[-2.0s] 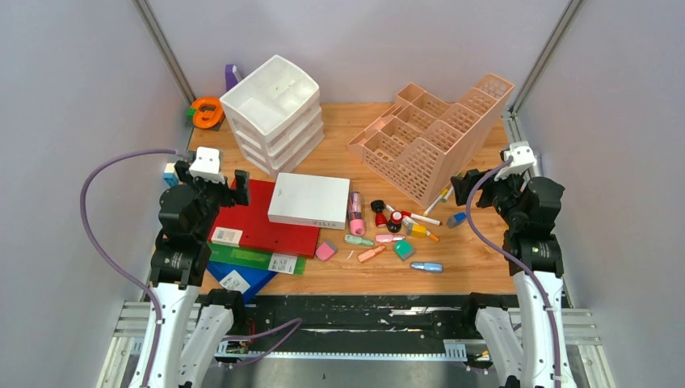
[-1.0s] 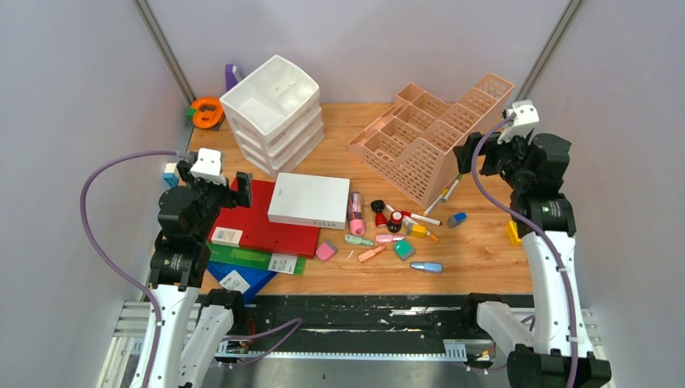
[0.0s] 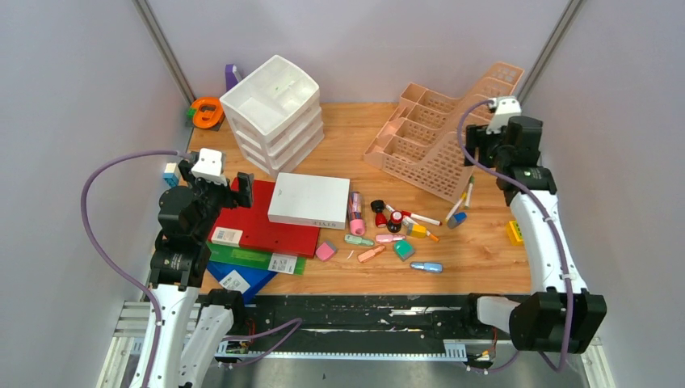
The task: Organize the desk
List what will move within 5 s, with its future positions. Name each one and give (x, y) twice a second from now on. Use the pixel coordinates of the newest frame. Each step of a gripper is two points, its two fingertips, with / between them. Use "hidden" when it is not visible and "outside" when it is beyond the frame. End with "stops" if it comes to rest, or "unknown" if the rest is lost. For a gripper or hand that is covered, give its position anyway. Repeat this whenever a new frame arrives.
peach mesh file rack: (444, 137) (458, 131) (458, 131) (457, 130) (450, 129) (431, 126) (425, 123) stops
white marker with green cap: (469, 192) (498, 200) (499, 200) (499, 200) (498, 198) (498, 198) (498, 198) (498, 198) hidden hidden (498, 198)
white marker with yellow cap: (455, 208) (472, 208) stops
robot's left gripper: (216, 166)/(252, 174) (217, 167)/(253, 174) (218, 167)/(253, 175) (224, 168)/(258, 176) (227, 170)/(260, 178) (230, 171)/(262, 179) (236, 176)/(266, 189) (232, 182)/(262, 197) (226, 182)/(257, 194) stops
robot's right gripper: (466, 149)/(494, 147) (495, 127)/(534, 130) (505, 120)/(535, 124) (504, 125)/(515, 125) (503, 126)/(508, 125) (488, 116)/(492, 115) (474, 105)/(495, 94) (446, 91)/(474, 71) (361, 208)/(370, 178) (339, 233)/(341, 201) (336, 234)/(338, 205)

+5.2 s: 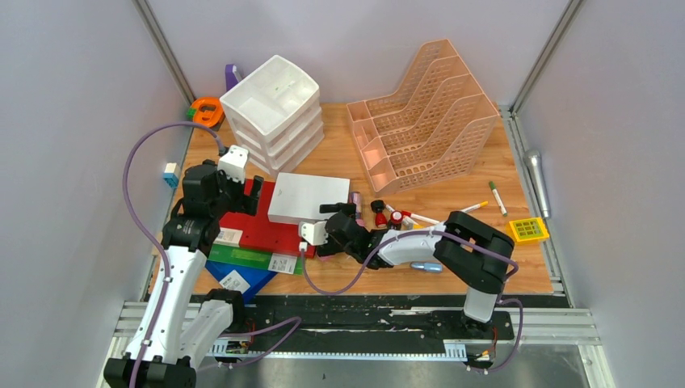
white book: (309, 200) (309, 199) (306, 193) (307, 172) (318, 175) (328, 178) (336, 181) (343, 185) (347, 186) (349, 186) (354, 165)
robot's left gripper: (226, 183)/(258, 193) (226, 183)/(258, 193) (228, 179)/(259, 192) (235, 148)/(260, 179) (281, 153)/(287, 189) (320, 155)/(316, 186) (322, 168)/(320, 184) (321, 171)/(322, 188) (330, 184)/(330, 200) (356, 165)/(354, 199) (373, 167)/(371, 184)
robot's right gripper: (336, 233)/(339, 205) (334, 224)/(337, 200) (333, 213)/(334, 200) (328, 184)/(331, 169) (343, 187)/(347, 171) (352, 189)/(355, 173) (358, 190)/(363, 171) (378, 192)/(389, 165) (374, 201)/(378, 185) (384, 200)/(387, 184) (390, 193)/(395, 179)

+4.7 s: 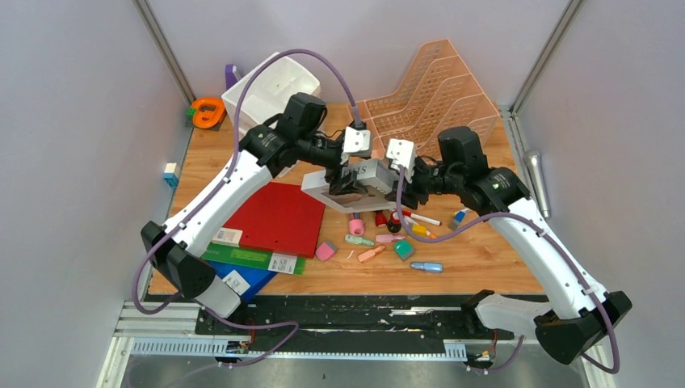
white book: (351, 185) (357, 148) (372, 80) (381, 75) (388, 76) (394, 81) (397, 83) (400, 82) (401, 84) (397, 88) (395, 89)
robot's left gripper: (369, 159)/(367, 192) (368, 149)/(370, 164) (363, 48)/(372, 59) (373, 61)/(383, 70) (379, 63)/(387, 72) (386, 67)/(393, 77) (388, 71)/(395, 82) (392, 71)/(401, 81) (392, 75)/(401, 86) (391, 79)/(399, 89) (384, 76)/(402, 95)
robot's right gripper: (387, 196)/(390, 181) (410, 172)/(425, 150) (443, 144)/(466, 130) (438, 146)/(459, 135) (437, 149)/(458, 139) (437, 151)/(457, 141) (435, 153)/(455, 144) (434, 154)/(453, 146) (432, 155)/(450, 147) (431, 155)/(449, 148) (430, 150)/(447, 143)

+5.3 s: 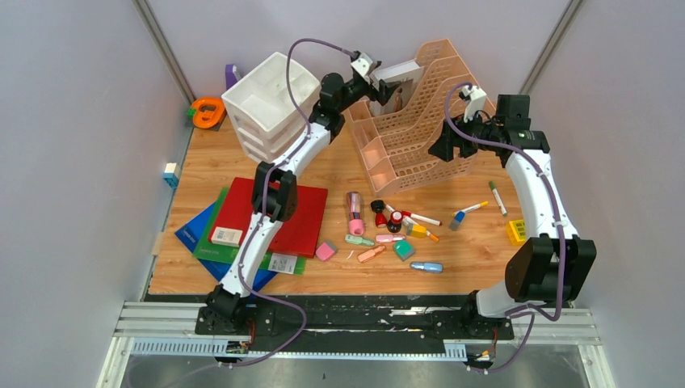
white book: (396, 89) (396, 89) (396, 89) (396, 89) (396, 89) (396, 89) (393, 90) (385, 95) (379, 100) stops
robot's left gripper: (383, 64)/(402, 82) (377, 72)/(399, 86) (385, 68)/(408, 82) (383, 65)/(406, 80) (343, 45)/(371, 67) (283, 120)/(309, 141) (273, 152)/(295, 176) (261, 173)/(282, 198) (251, 190)/(269, 216) (219, 204)/(244, 222) (205, 216)/(232, 219)
robot's right gripper: (430, 151)/(447, 143) (430, 151)/(447, 143) (429, 153)/(446, 145) (427, 152)/(443, 144) (389, 168)/(404, 158) (391, 176)/(397, 172) (409, 178)/(411, 176) (417, 182)/(419, 180) (404, 190)/(412, 177) (372, 173)/(386, 152) (326, 212)/(336, 199)

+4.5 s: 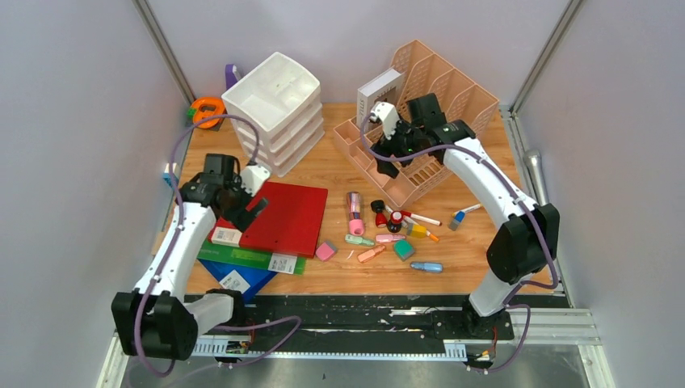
robot's left gripper: (223, 203)/(247, 223) (204, 215)/(231, 219) (211, 217)/(236, 218) (223, 215)/(242, 214) (221, 208)/(239, 207) (210, 214)/(234, 214) (210, 221)/(235, 221) (222, 215)/(243, 218) (229, 220)/(247, 230) (250, 216)/(262, 240) (257, 226)/(263, 251)
robot's right gripper: (378, 171)/(392, 150) (328, 209)/(337, 195) (318, 229)/(328, 221) (315, 238)/(324, 233) (313, 235)/(321, 231) (309, 222)/(317, 223) (311, 223)/(322, 224) (308, 223)/(318, 226) (309, 214)/(316, 218) (312, 219)/(320, 223) (308, 226)/(316, 229)

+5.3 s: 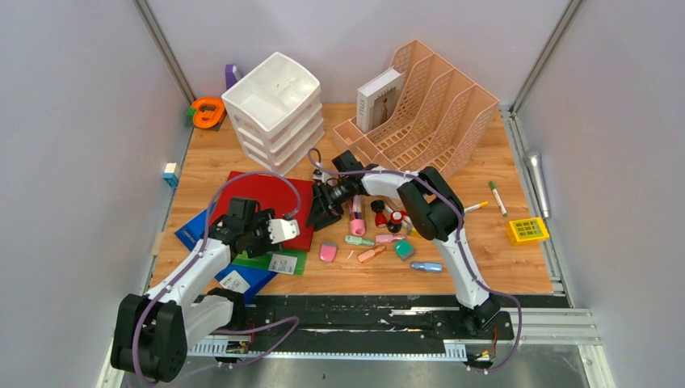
red folder: (263, 210) (263, 209) (262, 209) (260, 209) (259, 209) (257, 209) (258, 205) (259, 201) (263, 198) (273, 187) (299, 147)
robot's left gripper: (260, 224)/(265, 246) (263, 223)/(269, 245) (264, 224)/(271, 246) (265, 225)/(272, 246) (266, 225)/(273, 246) (266, 225)/(274, 246) (263, 225)/(271, 250) (253, 223)/(263, 252) (256, 213)/(265, 232) (260, 205)/(263, 211) (272, 168)/(276, 174)
robot's right gripper: (308, 225)/(314, 228) (307, 225)/(314, 229) (306, 225)/(313, 230) (303, 222)/(309, 226) (301, 219)/(307, 224) (300, 216)/(305, 221) (305, 214)/(306, 214) (302, 201)/(303, 202) (302, 199)/(303, 200) (301, 182)/(307, 189) (345, 122)/(352, 128)

